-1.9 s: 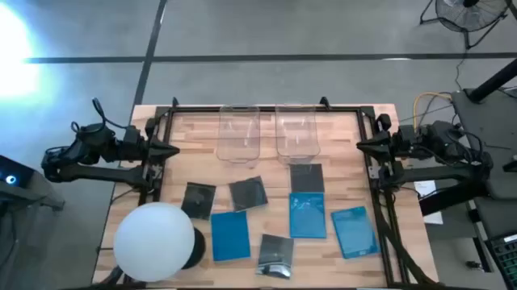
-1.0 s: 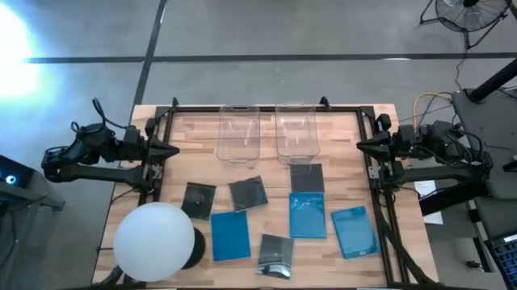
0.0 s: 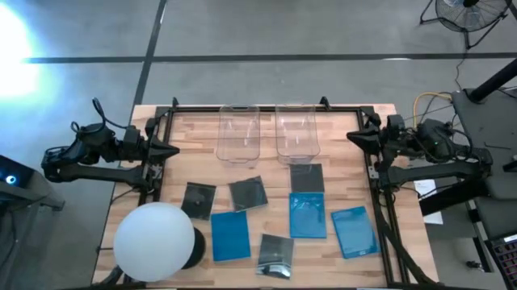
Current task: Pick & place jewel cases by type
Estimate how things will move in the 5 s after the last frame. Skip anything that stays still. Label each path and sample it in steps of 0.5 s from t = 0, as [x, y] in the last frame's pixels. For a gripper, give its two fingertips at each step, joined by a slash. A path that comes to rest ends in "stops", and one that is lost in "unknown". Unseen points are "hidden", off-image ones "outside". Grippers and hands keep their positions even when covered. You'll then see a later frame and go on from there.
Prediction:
glossy blue case: [308, 215] [308, 215] [308, 215] [308, 215] [308, 215] [308, 215] [303, 215] [297, 215] [292, 214] stops
robot's left gripper: [187, 151]/[187, 151] [187, 139]/[187, 139] [188, 126]/[188, 126] [215, 142]/[215, 143] [231, 157]/[235, 159] [223, 178]/[227, 181] [217, 193]/[221, 196] [222, 197]/[226, 199] [222, 197]/[225, 200] [220, 194]/[224, 198] [223, 193]/[227, 196]
robot's right gripper: [345, 137]/[345, 136] [321, 146]/[321, 145] [293, 172]/[294, 172] [285, 193]/[289, 193] [266, 195]/[274, 196] [258, 194]/[266, 194] [261, 196]/[269, 196] [254, 199]/[262, 198] [244, 196]/[250, 193] [253, 197]/[261, 194] [251, 198]/[260, 195]

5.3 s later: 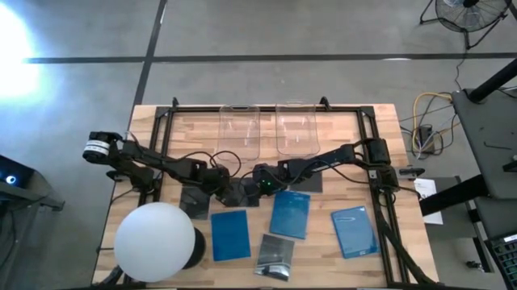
dark gray jewel case: [242, 193] [241, 192] [239, 191] [240, 192] [238, 191] [236, 191] [233, 191] [227, 189] stops
robot's left gripper: [224, 194]/[228, 197] [222, 193]/[226, 197] [219, 196]/[222, 200] [213, 195]/[216, 198] [216, 195]/[219, 199] [216, 195]/[219, 199] [215, 195]/[218, 199] [212, 193]/[215, 197] [204, 179]/[207, 183] [200, 176]/[204, 180] [203, 183]/[207, 187]
robot's right gripper: [250, 200]/[259, 197] [247, 195]/[253, 190] [239, 192]/[244, 186] [241, 186]/[247, 182] [249, 198]/[257, 195] [244, 201]/[251, 197] [238, 198]/[243, 193] [230, 193]/[234, 188] [238, 191]/[244, 187] [244, 196]/[251, 192] [243, 203]/[250, 200]

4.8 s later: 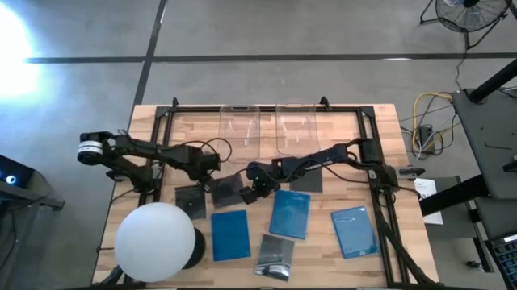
robot's left gripper: [202, 180]/[206, 184] [208, 185]/[212, 189] [212, 180]/[215, 184] [207, 178]/[210, 182] [207, 181]/[210, 185] [218, 178]/[221, 183] [222, 188]/[224, 192] [220, 182]/[222, 187] [222, 167]/[224, 172] [201, 170]/[206, 173] [198, 179]/[203, 180]
robot's right gripper: [245, 203]/[252, 200] [242, 203]/[249, 199] [231, 196]/[237, 192] [238, 193]/[245, 191] [239, 206]/[245, 202] [239, 204]/[244, 200] [239, 202]/[245, 197] [240, 201]/[246, 197] [241, 198]/[247, 195] stops

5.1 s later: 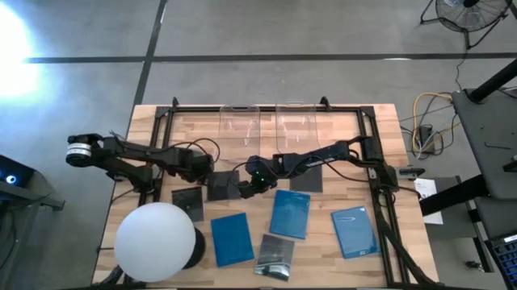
dark gray jewel case: [223, 185] [227, 186] [231, 187] [232, 187] [230, 188] [228, 188] [224, 189] [224, 189] [223, 191] [223, 194] [224, 197]
robot's left gripper: [200, 180]/[205, 181] [208, 180]/[213, 180] [212, 181]/[216, 181] [215, 182]/[220, 182] [214, 183]/[218, 184] [213, 184]/[217, 186] [203, 176]/[207, 179] [211, 173]/[215, 176] [214, 177]/[218, 179] [218, 184]/[222, 186] [223, 179]/[227, 180]
robot's right gripper: [241, 197]/[248, 194] [242, 197]/[249, 195] [243, 196]/[250, 193] [243, 199]/[251, 197] [234, 194]/[240, 191] [232, 192]/[237, 188] [235, 191]/[240, 187] [238, 206]/[244, 202] stops

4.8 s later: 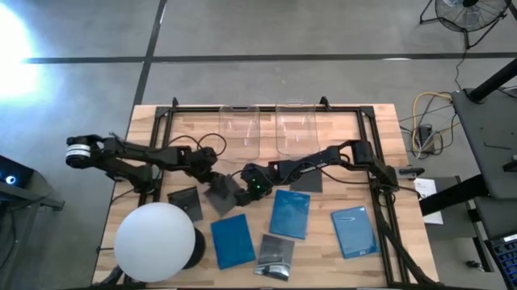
dark gray jewel case: [224, 196] [225, 198] [224, 199] [224, 200] [220, 180] [230, 147] [238, 139] [234, 126] [235, 129] [239, 134] [240, 147]
robot's left gripper: [219, 183]/[223, 185] [228, 182]/[230, 183] [223, 184]/[225, 185] [221, 187]/[221, 187] [215, 171]/[215, 171] [223, 134]/[223, 134] [235, 127]/[235, 127] [227, 111]/[227, 111] [229, 114]/[229, 114] [233, 122]/[233, 122] [222, 129]/[227, 129]
robot's right gripper: [237, 203]/[243, 200] [236, 202]/[242, 199] [236, 201]/[242, 198] [235, 202]/[242, 198] [241, 196]/[247, 191] [249, 165]/[256, 160] [258, 161]/[265, 156] [262, 160]/[270, 155] [265, 155]/[273, 150] stops

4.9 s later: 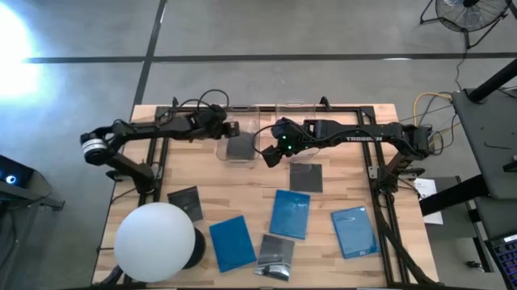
black jewel case: [186, 206] [186, 206] [186, 206] [186, 206] [186, 206] [186, 206] [189, 203] [194, 194] [201, 180] [203, 183] [213, 190]
robot's left gripper: [228, 129]/[231, 129] [208, 138]/[211, 142] [203, 146]/[206, 150] [200, 153]/[202, 157] [185, 176]/[187, 180] [193, 189]/[196, 192] [195, 191]/[199, 193] [202, 178]/[206, 179] [196, 152]/[201, 155] [185, 169]/[190, 171] [198, 183]/[202, 184]
robot's right gripper: [266, 155]/[274, 150] [267, 156]/[274, 150] [267, 156]/[275, 150] [267, 157]/[275, 151] [268, 158]/[275, 152] [270, 161]/[277, 156] [269, 161]/[276, 155] [269, 161]/[276, 155] [269, 160]/[276, 155] [269, 173]/[276, 168] [255, 191]/[263, 189]

